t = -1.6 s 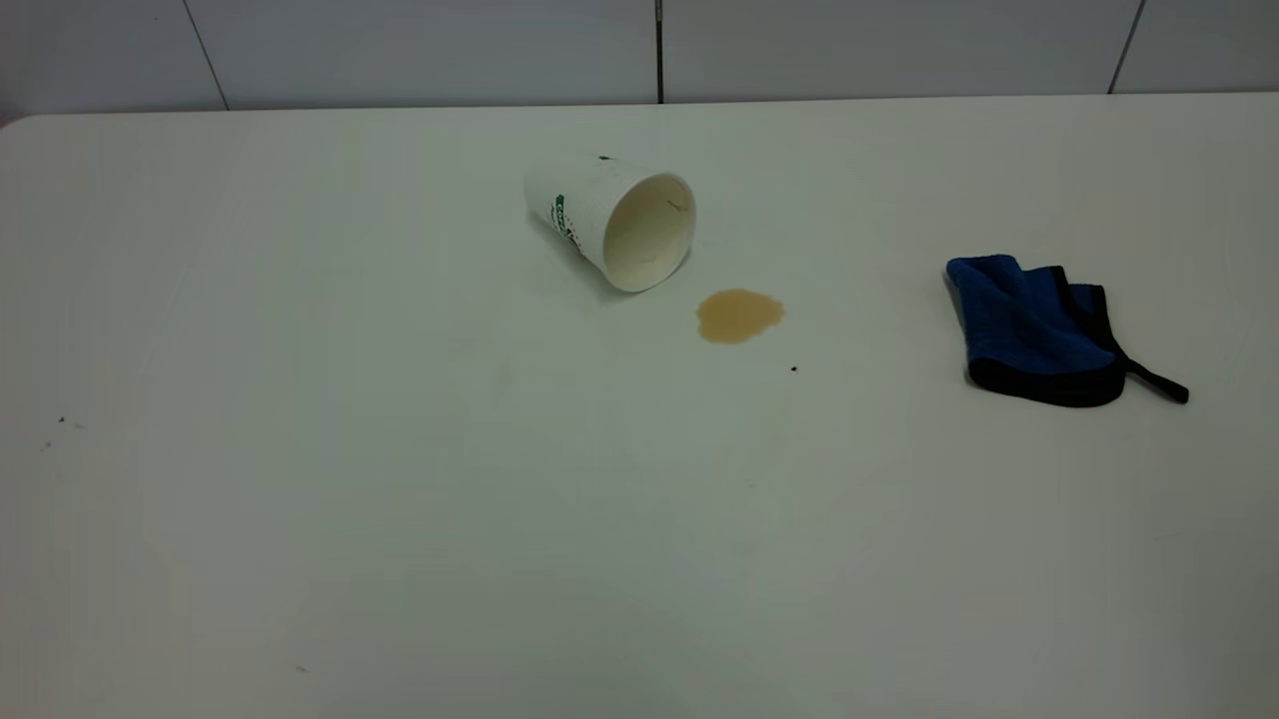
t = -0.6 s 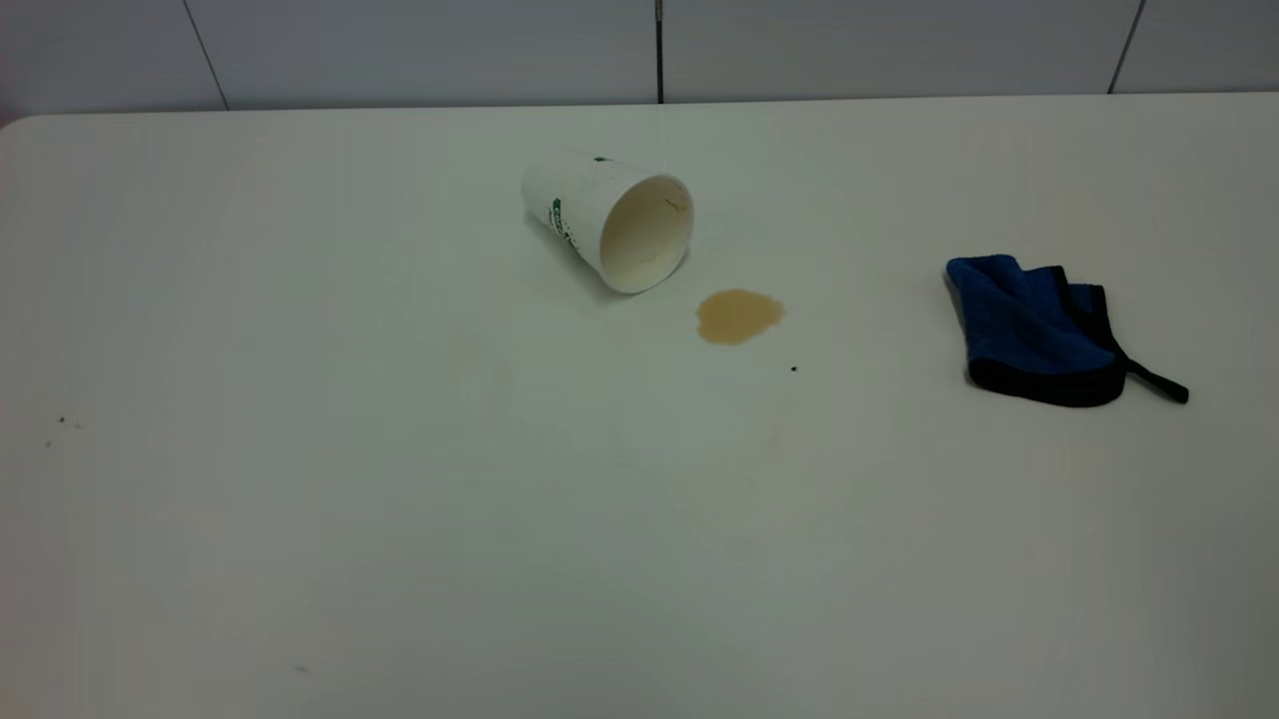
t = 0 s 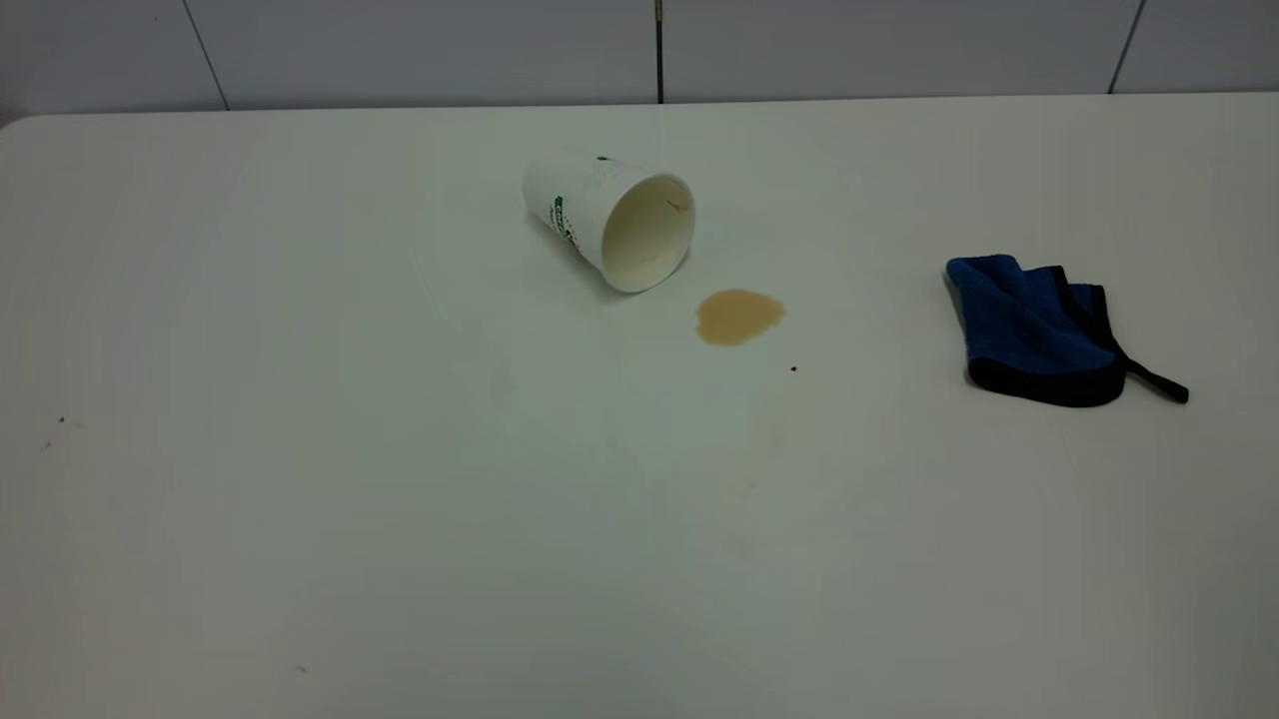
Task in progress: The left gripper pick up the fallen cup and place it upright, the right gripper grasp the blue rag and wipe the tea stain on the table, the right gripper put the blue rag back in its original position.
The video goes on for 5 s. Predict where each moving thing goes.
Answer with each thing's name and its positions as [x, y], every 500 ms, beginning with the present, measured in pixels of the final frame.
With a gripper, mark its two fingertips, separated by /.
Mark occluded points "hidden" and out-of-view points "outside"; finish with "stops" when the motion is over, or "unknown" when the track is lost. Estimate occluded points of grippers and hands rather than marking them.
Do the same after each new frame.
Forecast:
white paper cup: [611, 222] [611, 222] [611, 222] [611, 222] [611, 222] [611, 222] [611, 222] [610, 220] [600, 212] [591, 203] [546, 163]
robot's left gripper: outside outside outside [258, 76]/[342, 104] [512, 102]/[585, 140] [593, 129]/[650, 186] [598, 132]/[652, 189] [599, 161]/[648, 220] [602, 136]/[647, 195] [592, 160]/[606, 179] [513, 99]/[514, 100]

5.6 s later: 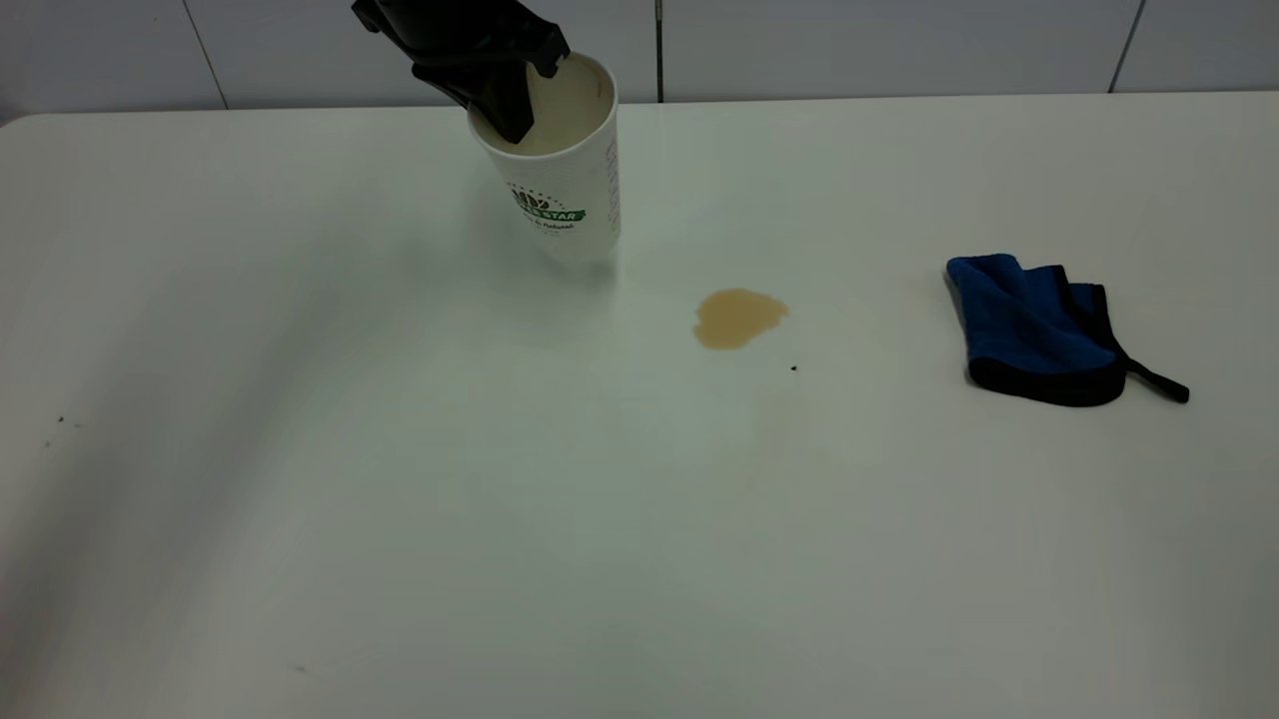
white paper cup: [554, 156] [559, 199] [562, 226] stops
robot's left gripper: [522, 129]/[523, 129] [522, 202]/[523, 203] [509, 181]/[548, 194] [502, 26]/[559, 39] outside outside outside outside outside outside outside

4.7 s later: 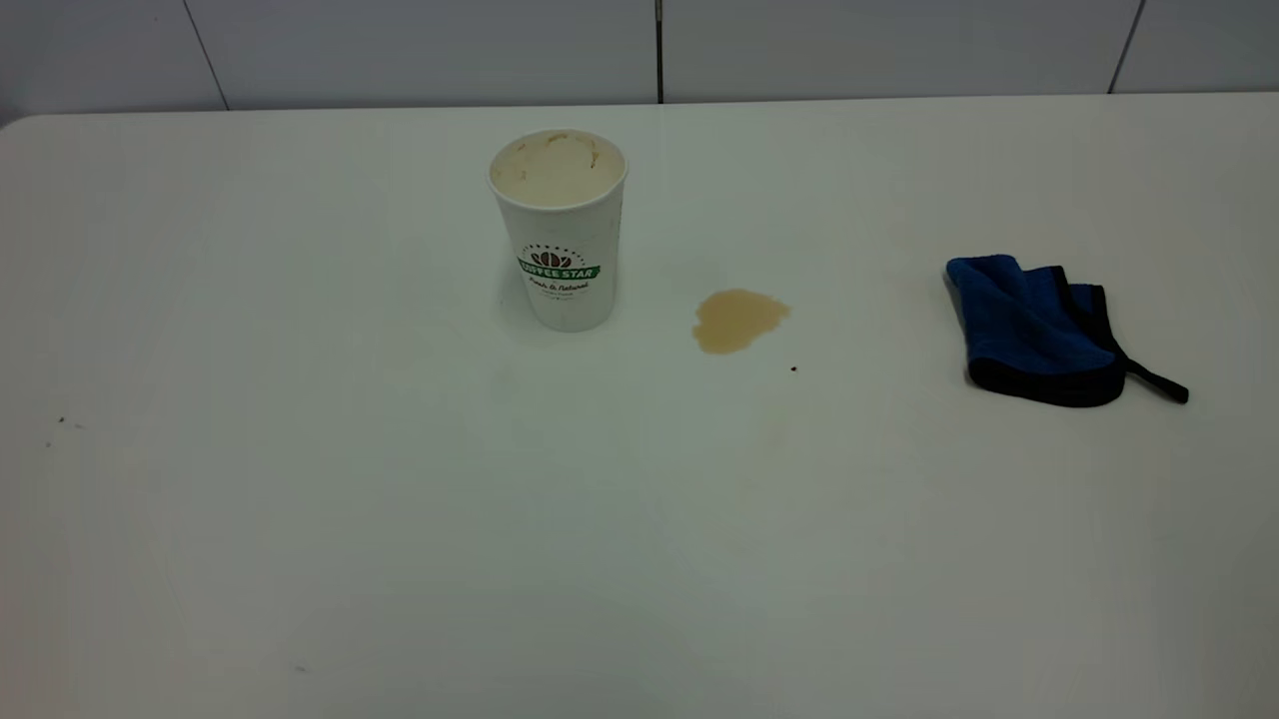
blue rag with black trim: [1041, 334] [1041, 334] [1041, 334] [1041, 334] [1041, 334] [1041, 334] [1041, 334] [935, 313] [803, 328] [783, 379] [912, 328]
robot's right gripper: outside outside outside outside [1194, 253]/outside [1052, 318]/[1121, 290] [998, 321]/[1046, 302] [948, 294]/[955, 290] [750, 288]/[756, 284] [725, 385]/[731, 380] [871, 292]/[878, 287]

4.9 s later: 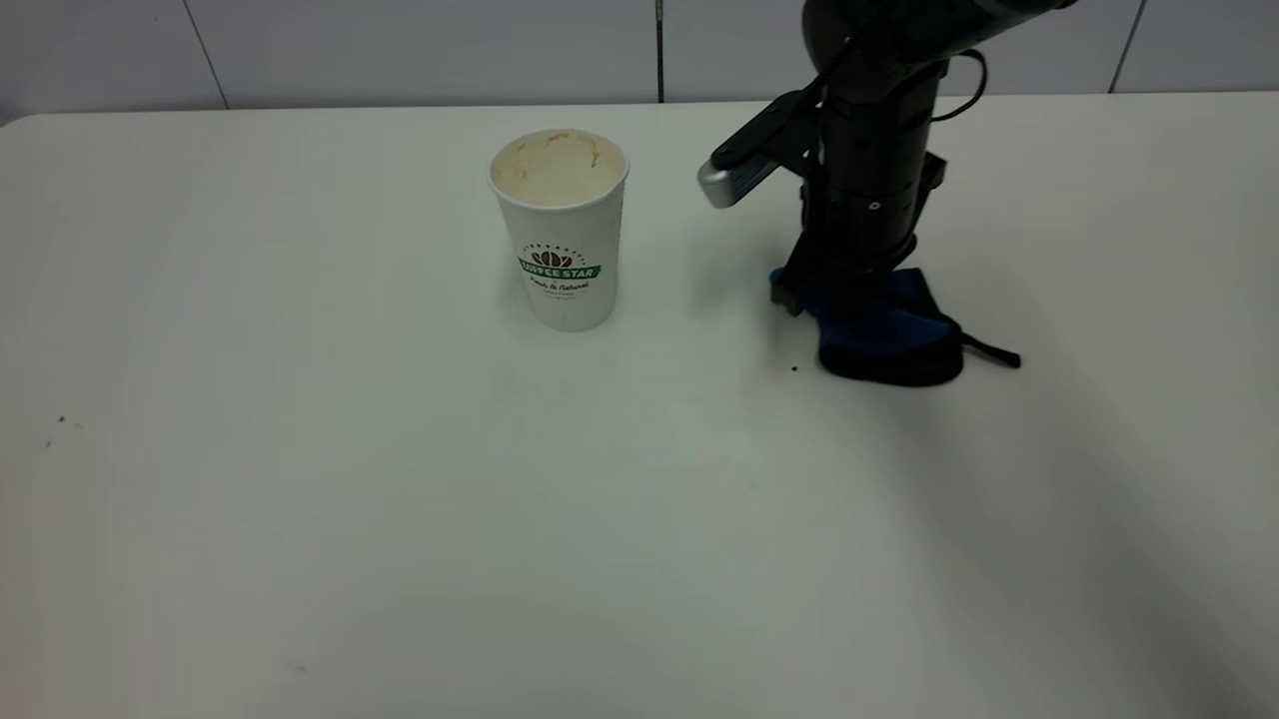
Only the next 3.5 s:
blue rag with black trim: [879, 328] [1082, 328] [1087, 336] stops
robot's right gripper: [844, 312]/[850, 307] [1087, 293]/[1096, 289] [1024, 319]/[1073, 305] outside outside outside outside outside

